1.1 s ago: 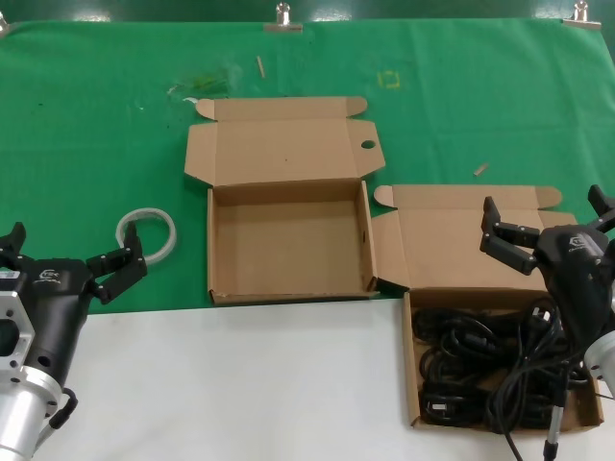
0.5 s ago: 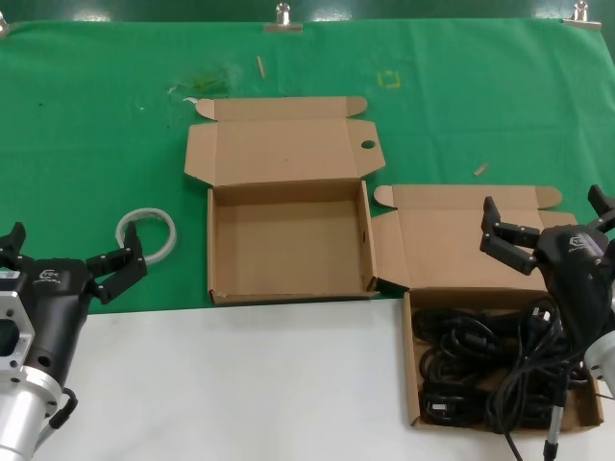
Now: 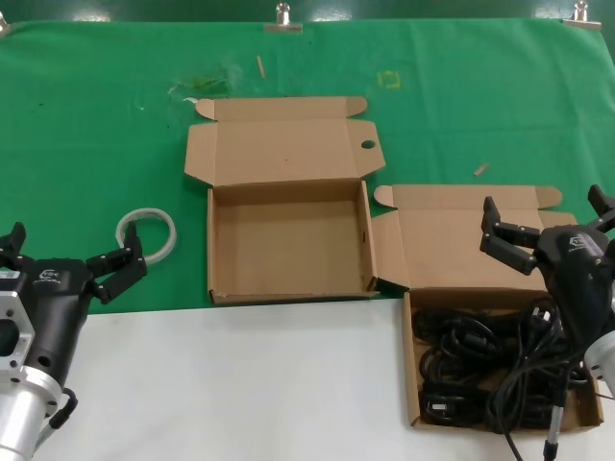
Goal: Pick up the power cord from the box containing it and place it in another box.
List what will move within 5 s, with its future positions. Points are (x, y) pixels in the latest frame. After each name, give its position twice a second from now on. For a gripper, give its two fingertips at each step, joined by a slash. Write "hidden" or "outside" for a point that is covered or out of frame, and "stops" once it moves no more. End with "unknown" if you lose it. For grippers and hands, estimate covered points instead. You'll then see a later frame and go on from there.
bundled black power cord: (523, 366) (523, 366) (523, 366) (523, 366) (523, 366) (523, 366) (524, 367) (526, 355) (508, 290) (397, 207) (317, 209)
robot's left gripper: outside/(103, 233) outside/(102, 233) outside/(97, 230) outside/(97, 230) (34, 221)/(70, 220) (49, 219)/(56, 219) stops
robot's right gripper: (465, 200)/(564, 186) (467, 216)/(565, 211) (425, 209)/(531, 185) (472, 269)/(572, 269) (487, 308)/(578, 326) (496, 315)/(550, 331) (502, 317)/(544, 329) (511, 312)/(536, 318) (508, 238)/(532, 244) (373, 158)/(394, 160) (298, 173)/(316, 177)

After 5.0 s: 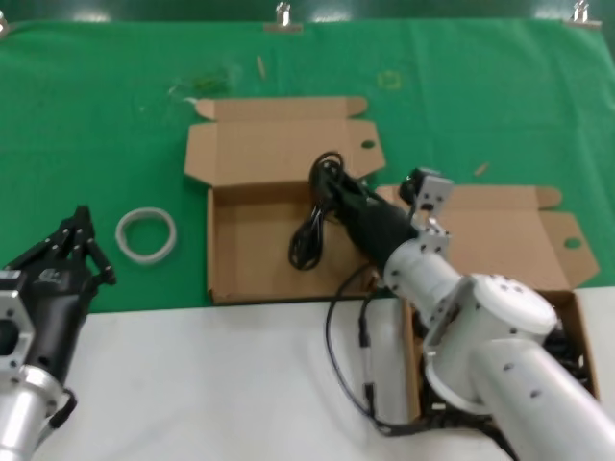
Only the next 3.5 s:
bundled black power cord: (317, 209) (295, 225) (289, 228) (303, 239) stops
robot's left gripper: (49, 219)/(56, 219) (49, 219)/(56, 219) (49, 219)/(56, 219) (49, 219)/(56, 219) (49, 219)/(56, 219) (42, 220)/(62, 219) (23, 223)/(79, 222) (4, 229)/(94, 228)
robot's right gripper: (298, 173)/(316, 177) (275, 187)/(293, 192) (274, 176)/(299, 183) (313, 125)/(366, 130) (354, 118)/(427, 118) (371, 136)/(454, 132) (393, 153)/(480, 146) (418, 171)/(509, 161)

